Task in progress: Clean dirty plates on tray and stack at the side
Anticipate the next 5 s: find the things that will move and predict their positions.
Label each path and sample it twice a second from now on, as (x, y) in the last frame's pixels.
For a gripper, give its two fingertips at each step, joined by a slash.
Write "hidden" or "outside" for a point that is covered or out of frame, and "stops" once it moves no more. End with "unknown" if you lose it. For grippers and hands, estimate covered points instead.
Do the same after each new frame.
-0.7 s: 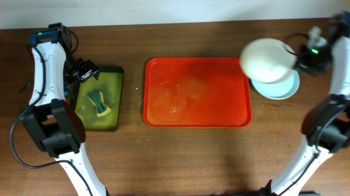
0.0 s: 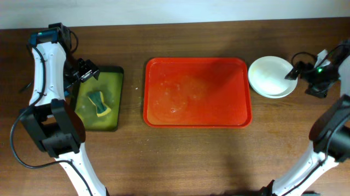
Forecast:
robot's left gripper: (75, 95)/(97, 78) (75, 95)/(97, 78) (75, 95)/(97, 78) (75, 95)/(97, 78) (75, 95)/(97, 78) (75, 95)/(97, 78) (75, 94)/(97, 78) (38, 98)/(75, 78) (74, 116)/(110, 115) (80, 124)/(111, 120) (81, 127)/(111, 122)
robot's right gripper: (287, 77)/(306, 90) (255, 117)/(280, 125) (233, 116)/(258, 110) (226, 130)/(252, 115) (242, 120)/(272, 115) (247, 118)/(277, 116) stops

